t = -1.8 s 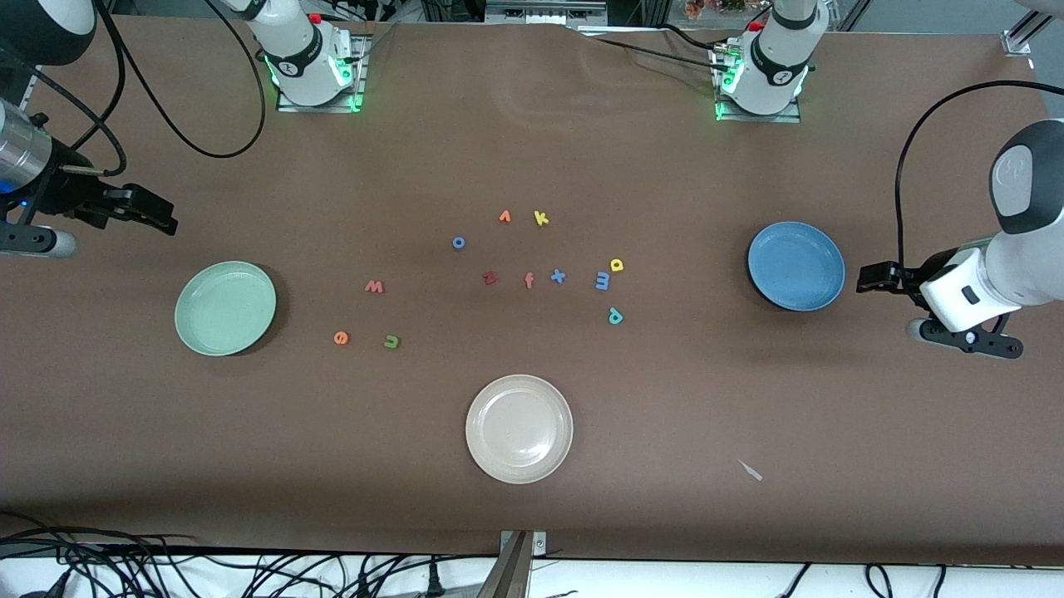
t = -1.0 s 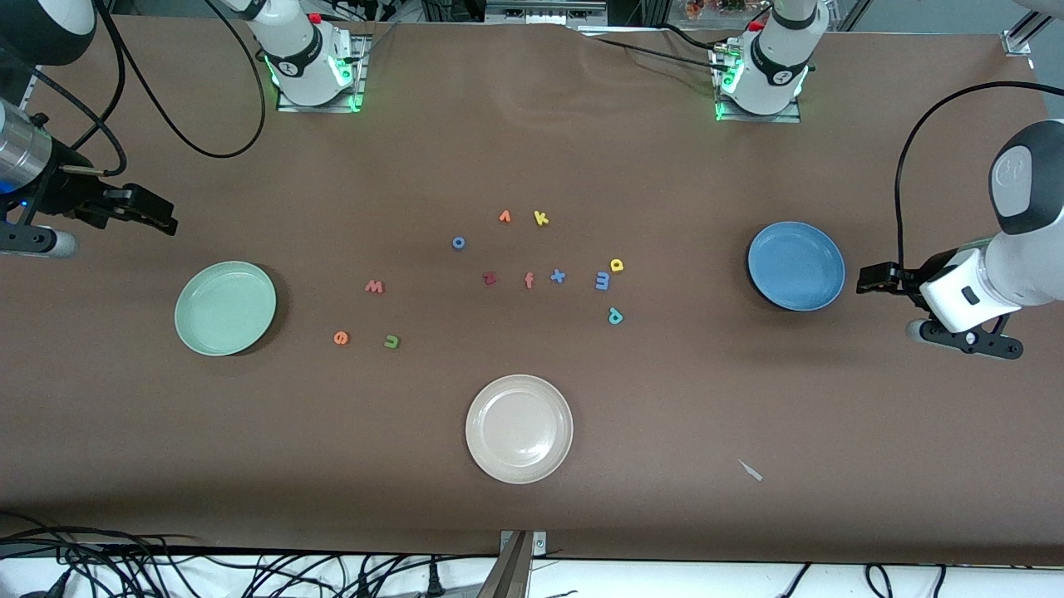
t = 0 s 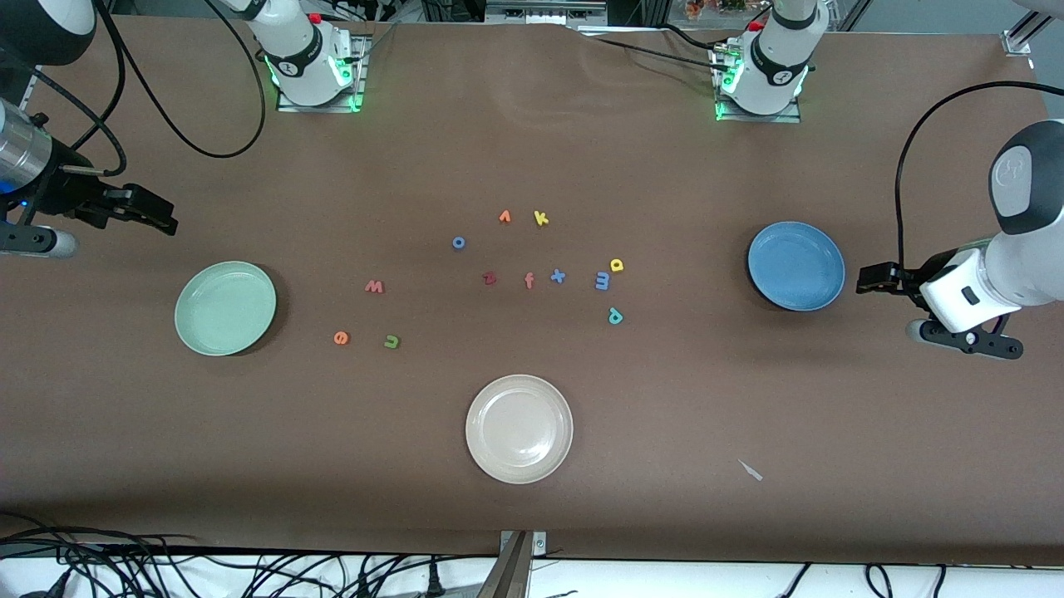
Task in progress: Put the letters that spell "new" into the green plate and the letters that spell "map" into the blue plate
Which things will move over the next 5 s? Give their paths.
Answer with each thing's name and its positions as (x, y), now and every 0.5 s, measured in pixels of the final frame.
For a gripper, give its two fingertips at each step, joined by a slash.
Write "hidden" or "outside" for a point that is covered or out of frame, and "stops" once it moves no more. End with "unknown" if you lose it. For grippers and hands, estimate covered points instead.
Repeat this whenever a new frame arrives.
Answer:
robot's left gripper: (861, 287)/(916, 300) (860, 287)/(915, 300) (859, 287)/(914, 299) (858, 288)/(913, 299) (858, 290)/(913, 301) (857, 292)/(912, 303) (854, 293)/(909, 305) (850, 296)/(905, 308) (839, 296)/(892, 307) (744, 287)/(793, 281) (657, 293)/(696, 274)
robot's right gripper: (109, 223)/(172, 229) (109, 223)/(172, 229) (109, 223)/(172, 229) (109, 223)/(172, 229) (109, 224)/(172, 229) (109, 225)/(171, 231) (116, 227)/(177, 232) (156, 242)/(216, 244) (187, 264)/(246, 265) (263, 307)/(314, 309) (297, 331)/(343, 334)

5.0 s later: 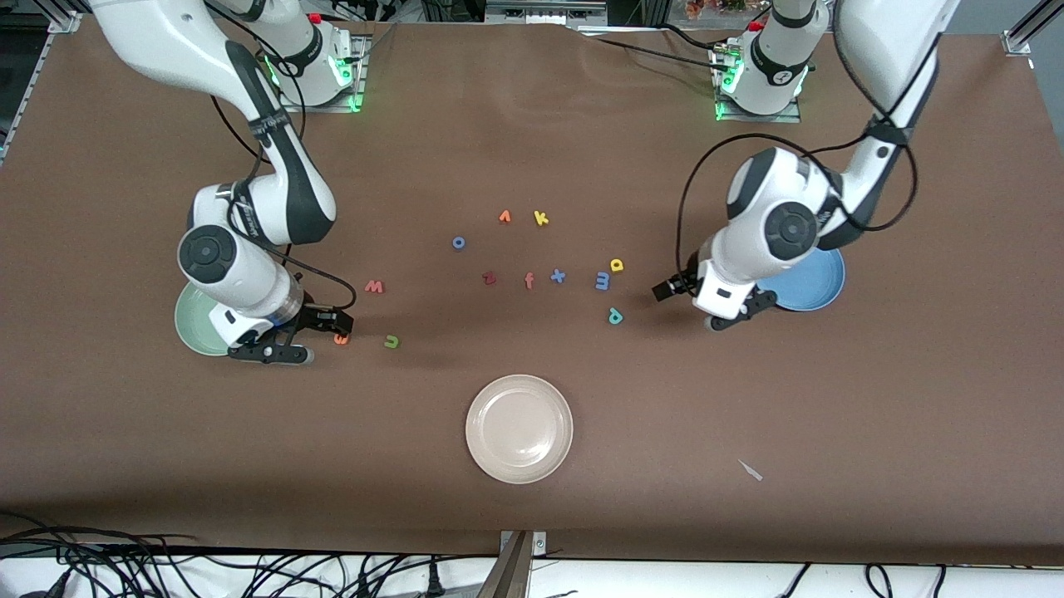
orange letter e: (341, 337) hidden hidden hidden hidden hidden hidden hidden hidden (241, 322) hidden
robot's left gripper: (660, 293)/(700, 275) (616, 273)/(649, 254) (603, 264)/(633, 252) (603, 266)/(631, 255) (605, 265)/(629, 256) (605, 268)/(629, 259) (608, 268)/(624, 262) (612, 270)/(623, 266) (659, 292)/(671, 286) (747, 295)/(761, 292) (796, 266)/(809, 265)
robot's right gripper: (296, 330)/(342, 333) (309, 333)/(351, 340) (315, 335)/(354, 345) (322, 335)/(353, 345) (330, 338)/(348, 343) (333, 339)/(345, 343) (334, 337)/(346, 340) (295, 327)/(308, 328) (227, 308)/(241, 307) (221, 307)/(258, 305) (283, 315)/(326, 322)

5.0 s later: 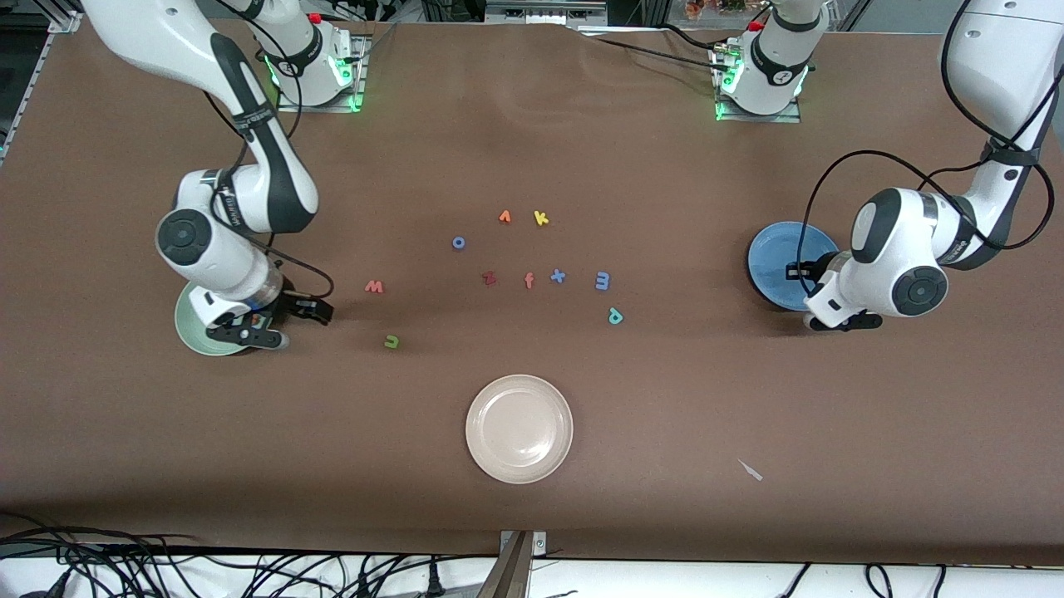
green letter n: (391, 342) (391, 342) (391, 342) hidden hidden hidden hidden hidden hidden (236, 292) (236, 292)
robot's left gripper: (795, 267)/(808, 266) (802, 259)/(817, 259) (766, 279)/(810, 274) (646, 310)/(684, 292) (610, 338)/(643, 315) (604, 333)/(632, 313) (604, 328)/(627, 312) (606, 325)/(622, 315) (609, 324)/(620, 316) (644, 319)/(656, 312) (750, 289)/(765, 285)
robot's right gripper: (279, 315)/(323, 321) (337, 321)/(376, 335) (363, 325)/(400, 341) (374, 327)/(406, 342) (378, 334)/(401, 345) (381, 338)/(397, 345) (379, 339)/(390, 344) (332, 326)/(344, 328) (253, 295)/(266, 295) (221, 289)/(254, 286) (263, 292)/(308, 280)

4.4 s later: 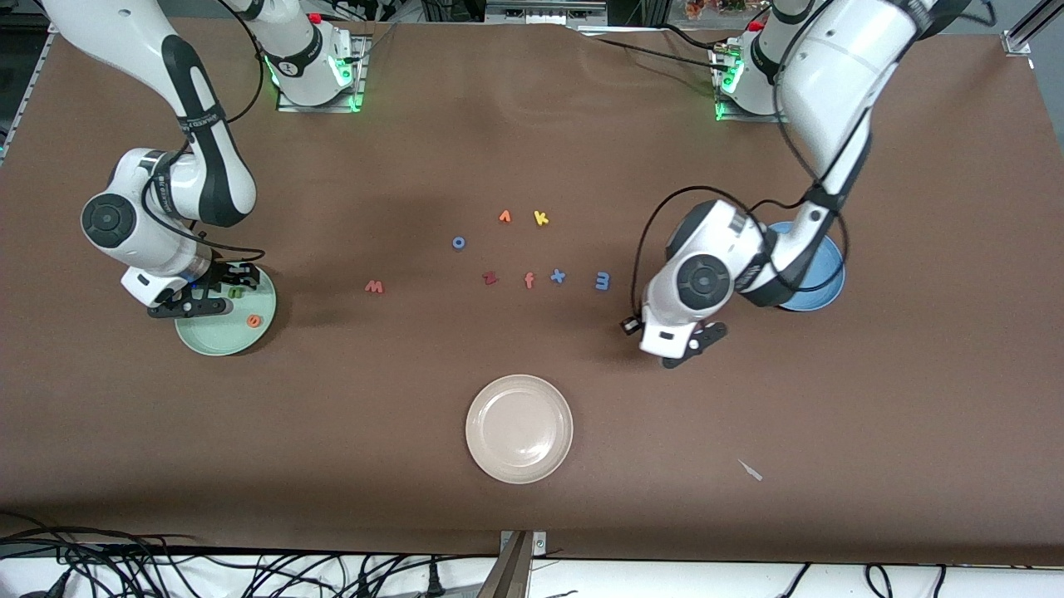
red letter w: (374, 287) (374, 287) (374, 287) (374, 287) (374, 287) hidden hidden hidden hidden hidden (219, 307)
robot's left gripper: (635, 320)/(646, 313) (742, 291)/(757, 287) (774, 274)/(787, 273) (763, 273)/(799, 270) (696, 279)/(740, 266) (621, 286)/(654, 261) (596, 282)/(630, 262) (591, 291)/(623, 274) (592, 291)/(618, 277) (593, 291)/(615, 279) (597, 290)/(608, 284)
robot's right gripper: (221, 289)/(251, 286) (258, 292)/(302, 281) (302, 292)/(341, 268) (322, 303)/(345, 266) (355, 302)/(373, 264) (367, 311)/(379, 273) (369, 310)/(377, 279) (373, 301)/(376, 290) (357, 297)/(360, 286) (269, 297)/(276, 287) (207, 302)/(222, 286)

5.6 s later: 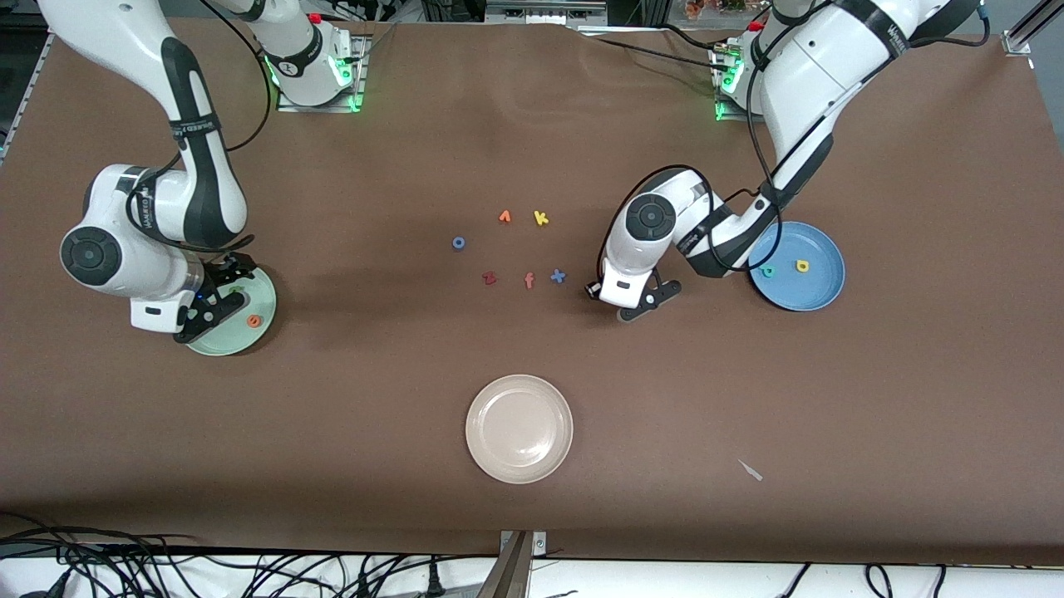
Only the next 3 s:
robot's left gripper: (602, 294)/(614, 288) (664, 310)/(677, 303) (765, 284)/(780, 280) (781, 255)/(794, 253) (770, 264)/(803, 259) (812, 285)/(861, 276) (832, 296)/(887, 285)
robot's right gripper: (208, 303)/(247, 276) (240, 289)/(286, 273) (250, 256)/(303, 253) (237, 241)/(294, 238) (156, 215)/(220, 214) (101, 191)/(167, 193) (92, 192)/(158, 196)

